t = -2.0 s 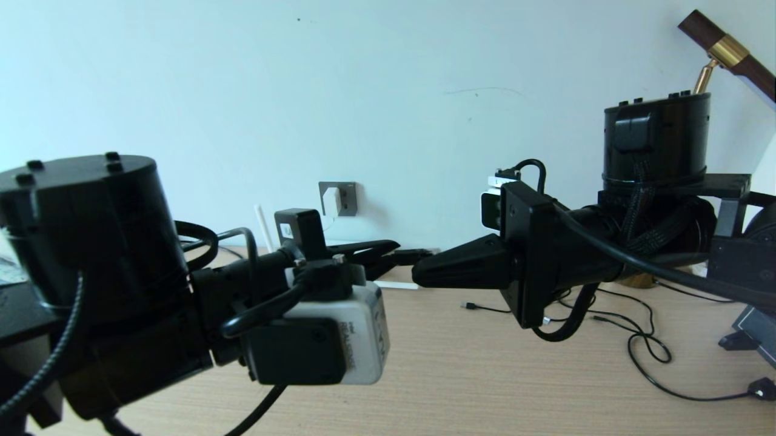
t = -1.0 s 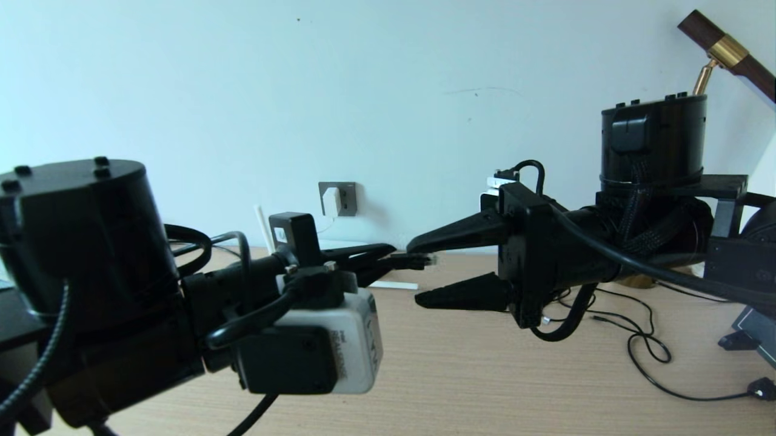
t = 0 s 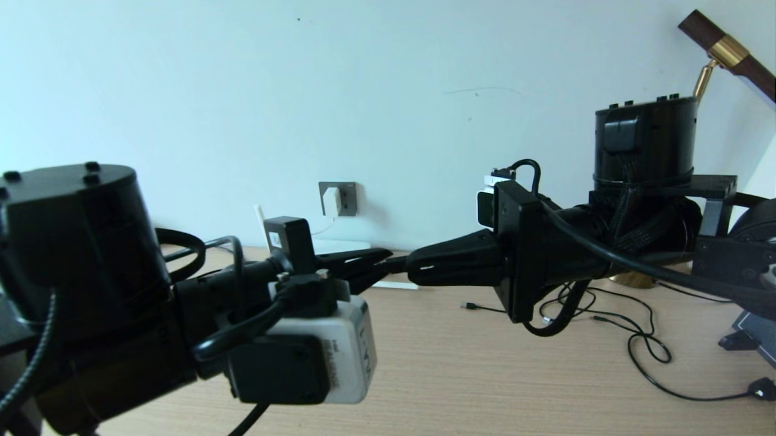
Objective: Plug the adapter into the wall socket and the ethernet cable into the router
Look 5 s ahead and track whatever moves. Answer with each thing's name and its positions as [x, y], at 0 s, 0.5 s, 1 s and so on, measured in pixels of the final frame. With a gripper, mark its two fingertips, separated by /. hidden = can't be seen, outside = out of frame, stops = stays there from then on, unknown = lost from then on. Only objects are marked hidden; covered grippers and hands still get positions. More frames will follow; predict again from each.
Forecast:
robot's left gripper: [378, 249]/[379, 256] [379, 251]/[380, 258] [376, 222]/[384, 277] [378, 207]/[391, 293] [374, 184]/[393, 293] [358, 184]/[382, 302] [363, 189]/[385, 304] [365, 192]/[385, 306] [364, 193]/[384, 304] [362, 188]/[380, 295] [367, 192]/[383, 295]
robot's right gripper: [411, 261]/[412, 267] [411, 262]/[413, 269] [412, 263]/[413, 270] [411, 251]/[411, 258] [410, 246]/[411, 254] [421, 245]/[422, 253] stops

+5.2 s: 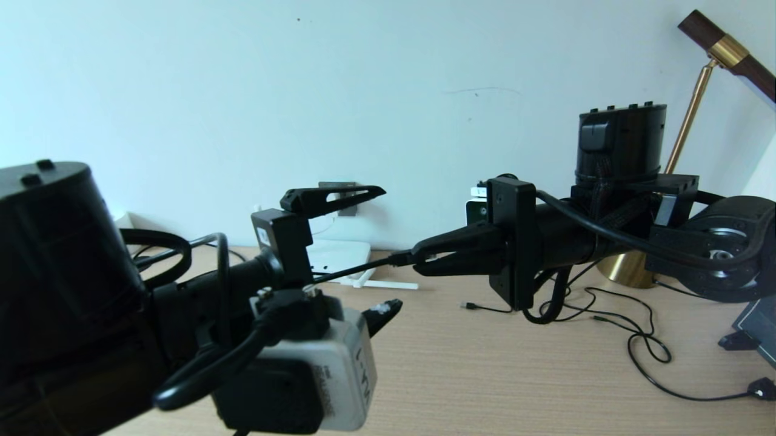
robot's left gripper: [371, 190]/[387, 293] [381, 190]/[396, 295] [381, 182]/[398, 290] [388, 186]/[404, 296] [391, 206]/[402, 284] [401, 253]/[402, 257] [403, 254]/[403, 257] [398, 224]/[405, 283] [397, 208]/[408, 298] [395, 201]/[408, 303] [401, 246]/[404, 266]

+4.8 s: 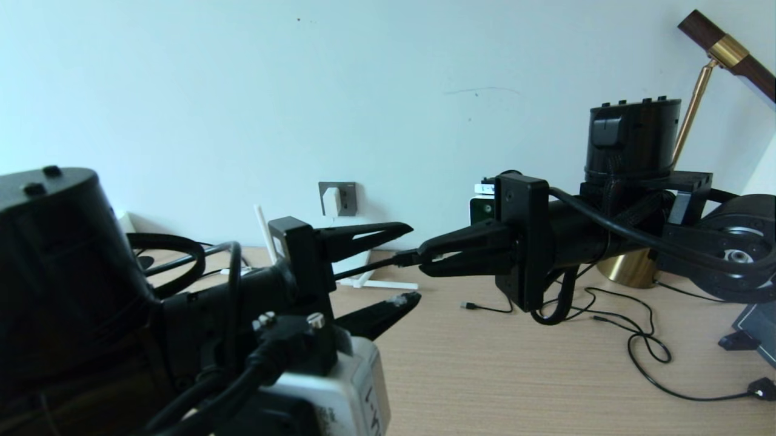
robot's left gripper: [397, 224]/[405, 284] [403, 256]/[404, 259] [404, 255]/[404, 260] [399, 220]/[408, 287] [399, 205]/[412, 297] [403, 232]/[409, 277] [407, 255]/[408, 258] [405, 239]/[410, 272] [403, 214]/[413, 292] [402, 206]/[414, 300] [400, 203]/[413, 304]

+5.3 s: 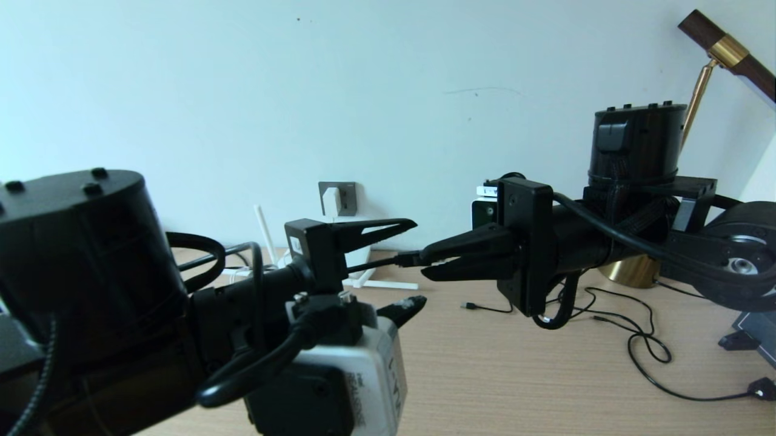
black ethernet cable: [287, 286] [287, 287] [288, 289] [280, 300] [266, 318] [252, 318] [241, 315] [235, 315] [230, 316] [225, 317] [223, 316]
robot's left gripper: [402, 221]/[411, 289] [406, 254]/[407, 260] [406, 255]/[407, 261] [406, 255]/[406, 261] [378, 291]/[381, 297] [344, 282]/[348, 286] [304, 307]/[308, 310] [271, 294]/[275, 295] [278, 291]/[281, 292] [291, 293]/[293, 293] [301, 295]/[304, 296]
robot's right gripper: [426, 252]/[426, 260] [426, 253]/[426, 262] [424, 244]/[426, 268] [423, 219]/[430, 297] [437, 192]/[439, 267] [501, 228]/[533, 259] [695, 255]/[766, 263] outside outside outside outside

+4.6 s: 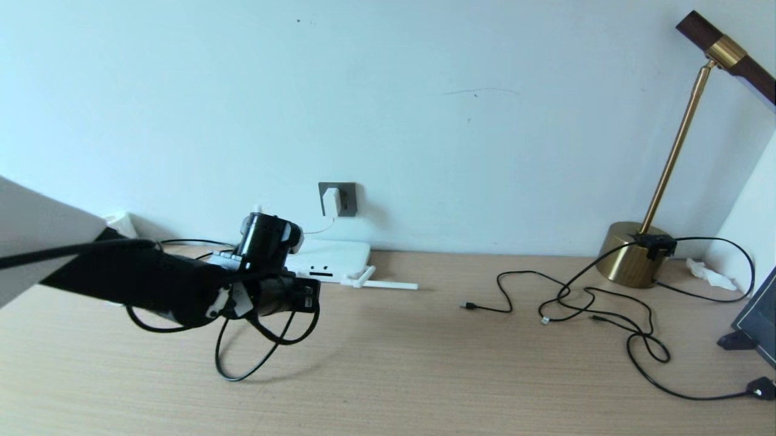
black ethernet cable: [224, 317] [222, 315] [220, 313] [217, 311] [211, 307] stops
robot's left gripper: [293, 293]/[296, 293] [301, 296]/[304, 296] [299, 294]/[302, 294] [298, 291]/[301, 291] [291, 282]/[294, 283] [285, 279]/[288, 279] [287, 278]/[290, 278] [296, 283]/[299, 283] [301, 283]/[304, 283] stops

